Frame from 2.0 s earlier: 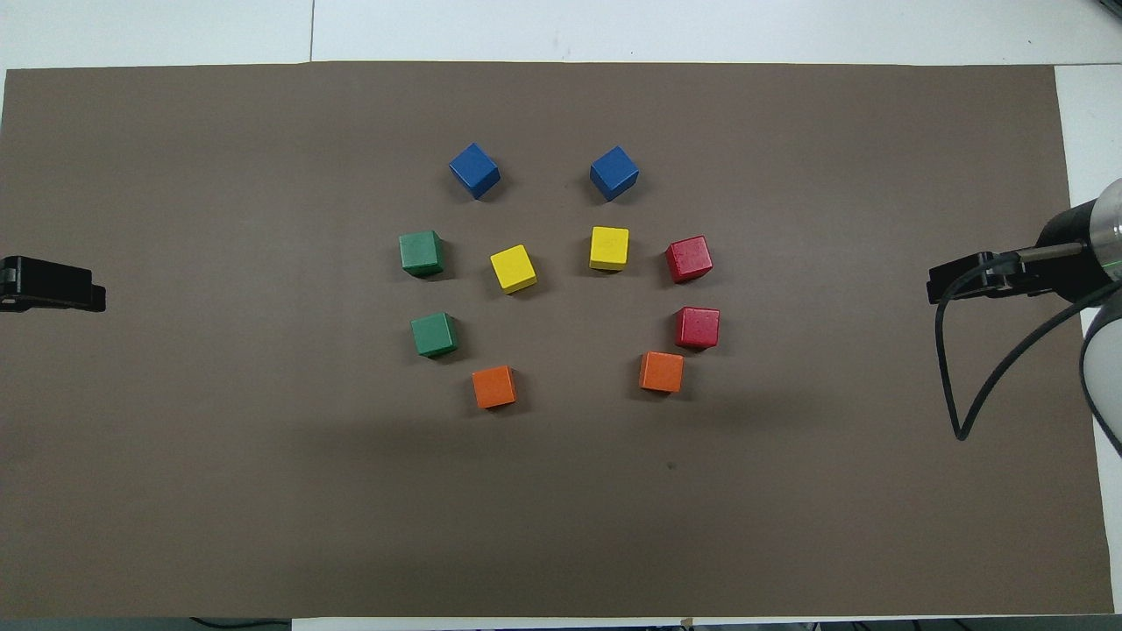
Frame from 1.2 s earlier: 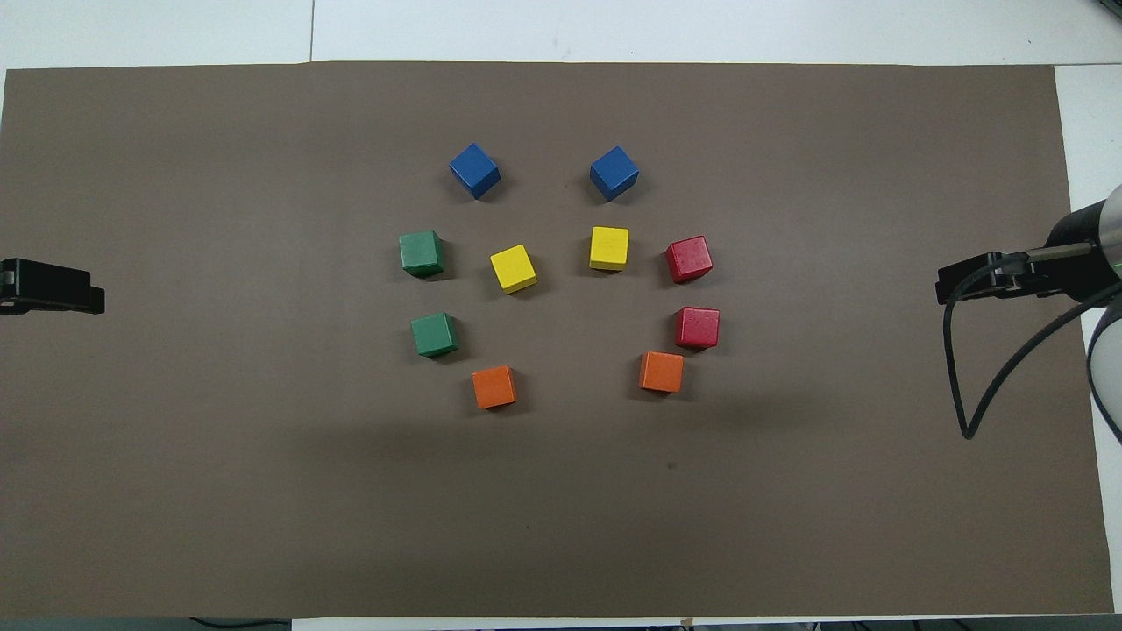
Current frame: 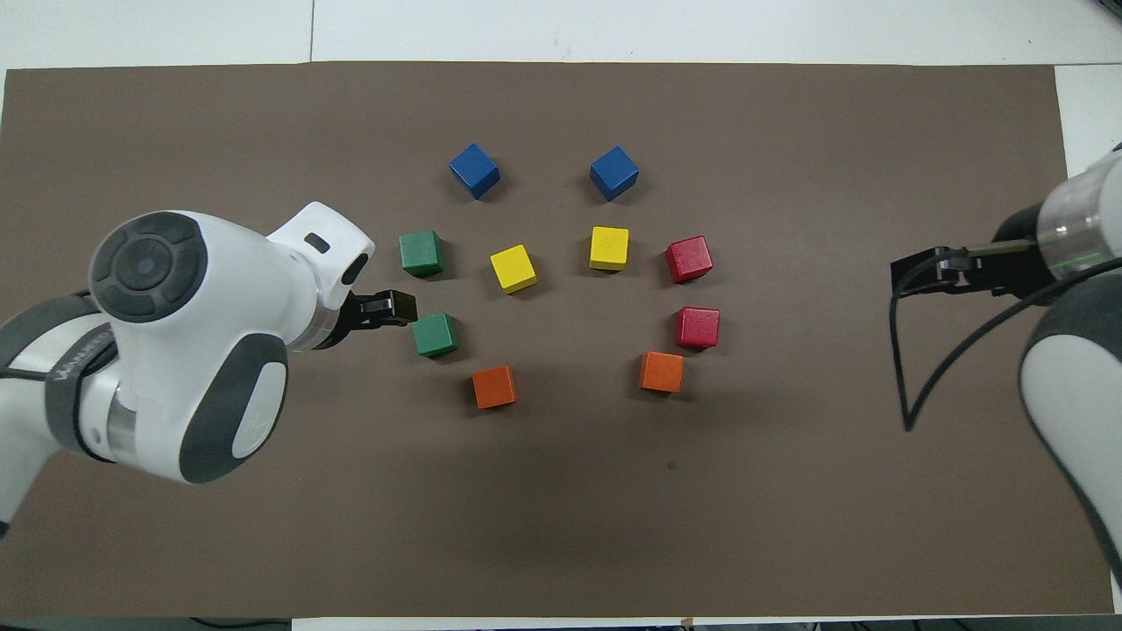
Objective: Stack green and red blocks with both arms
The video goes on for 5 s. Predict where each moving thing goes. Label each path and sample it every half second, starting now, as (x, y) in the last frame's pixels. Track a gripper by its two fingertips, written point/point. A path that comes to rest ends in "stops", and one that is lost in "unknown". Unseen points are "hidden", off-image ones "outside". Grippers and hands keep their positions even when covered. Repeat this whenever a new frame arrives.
green block: (433, 335) (433, 335) (433, 335) (433, 335) (436, 335) (429, 328) (279, 300) (167, 313) (144, 324) (157, 326) (158, 326)
red block: (698, 328) (698, 328) (698, 328) (698, 328) (698, 328) (698, 328) (702, 328) (848, 279) (923, 260) (899, 274) (891, 285)
robot's left gripper: (400, 313)/(328, 325) (428, 294)/(364, 312) (462, 306)/(403, 325) (466, 322)/(408, 341) (456, 330)/(422, 342) (449, 324)/(416, 336) (302, 294)/(264, 303) (158, 315)/(121, 320) (175, 327)/(141, 332) (180, 327)/(144, 331) (163, 302)/(100, 305)
robot's right gripper: (985, 285)/(892, 286) (816, 280)/(737, 268) (771, 295)/(702, 283) (750, 314)/(685, 305) (740, 325)/(677, 317) (734, 331)/(674, 324) (724, 331)/(689, 327) (898, 250)/(856, 257) (938, 257)/(899, 264) (916, 274)/(879, 277) (909, 284)/(872, 287)

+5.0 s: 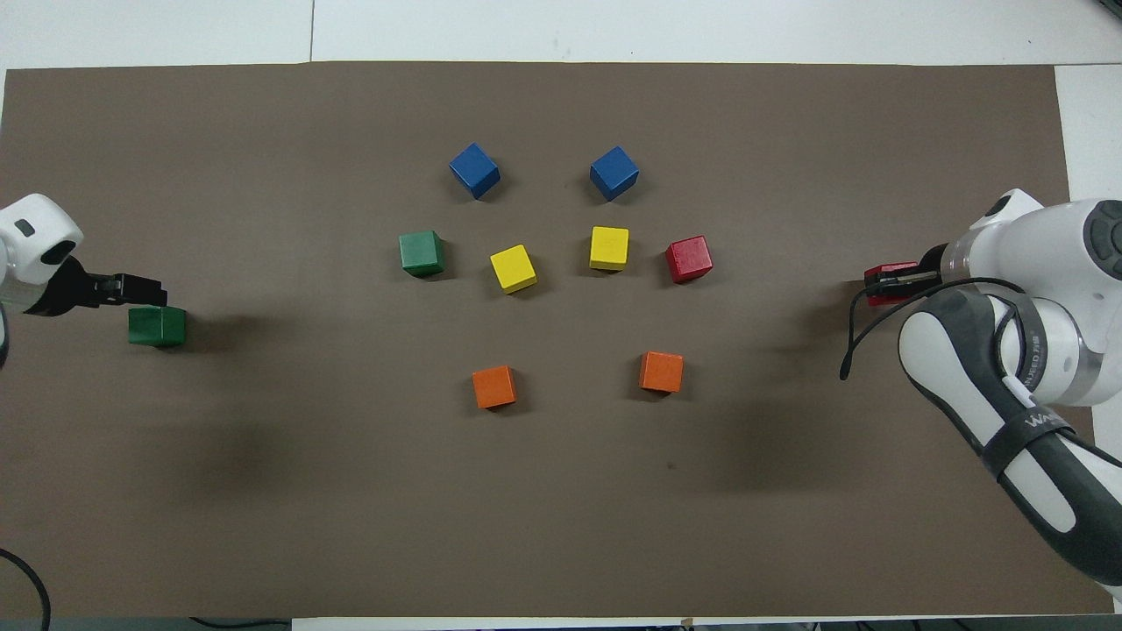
green block: (421, 252) (421, 252) (421, 252) (421, 252) (421, 252) (419, 251) (378, 241) (234, 244) (163, 286) (121, 319) (123, 319)
robot's left gripper: (159, 297)/(95, 299) (278, 215)/(208, 227) (410, 220)/(346, 226) (432, 223)/(372, 229) (446, 236)/(386, 238) (450, 248)/(401, 248) (413, 231)/(377, 233) (192, 235)/(151, 237) (141, 290)/(103, 292) (147, 314)/(110, 315) (147, 312)/(110, 314)
robot's right gripper: (909, 284)/(873, 287) (906, 290)/(870, 293) (905, 292)/(870, 295) (902, 299)/(867, 302) (911, 299)/(861, 303) (938, 282)/(873, 288) (878, 242)/(803, 241) (753, 248)/(685, 241) (739, 247)/(675, 242) (724, 250)/(662, 252) (716, 252)/(665, 263)

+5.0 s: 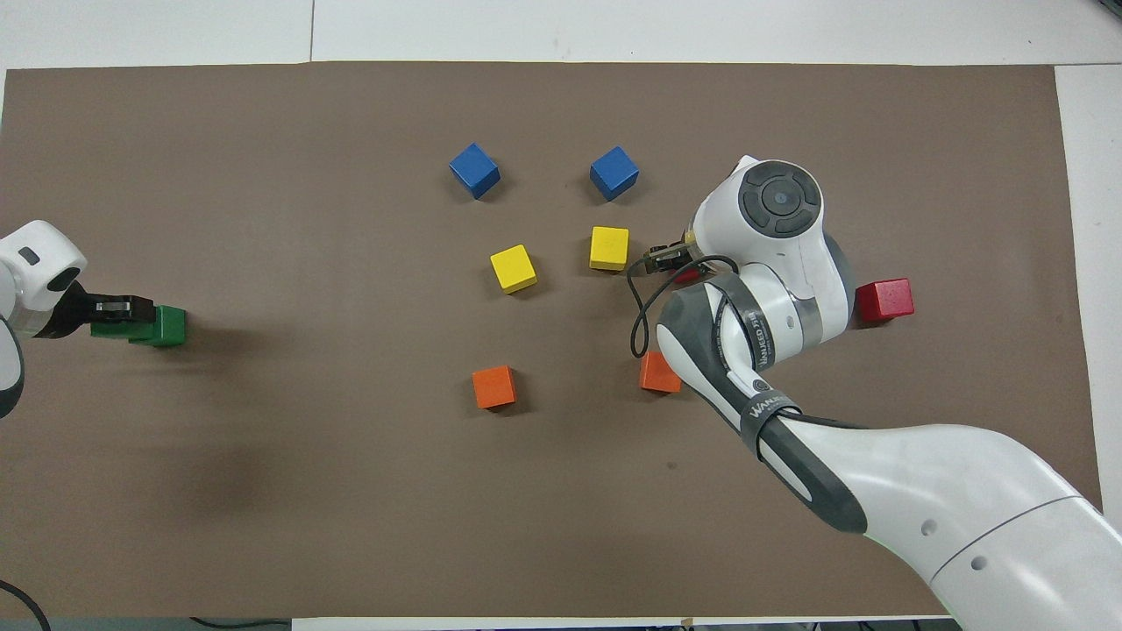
red block: (689, 259) (747, 253) (897, 266) (926, 277) (911, 283) (906, 288) stops
robot's left gripper: (147, 312)/(109, 314) (150, 313)/(112, 315) (159, 316)/(99, 316) (99, 286)/(27, 285) (53, 254)/outside (53, 279)/outside (76, 293)/outside (87, 286)/outside (88, 282)/outside (84, 274)/outside (82, 274)/outside
robot's right gripper: (718, 251)/(664, 262) (764, 258)/(726, 264) (943, 272)/(898, 275) (945, 273)/(904, 275) (926, 282)/(887, 284) (925, 289)/(887, 292) (923, 290)/(885, 293) (936, 288)/(874, 294) (950, 285)/(882, 291) (1014, 281)/(927, 294) (1037, 298)/(941, 310)

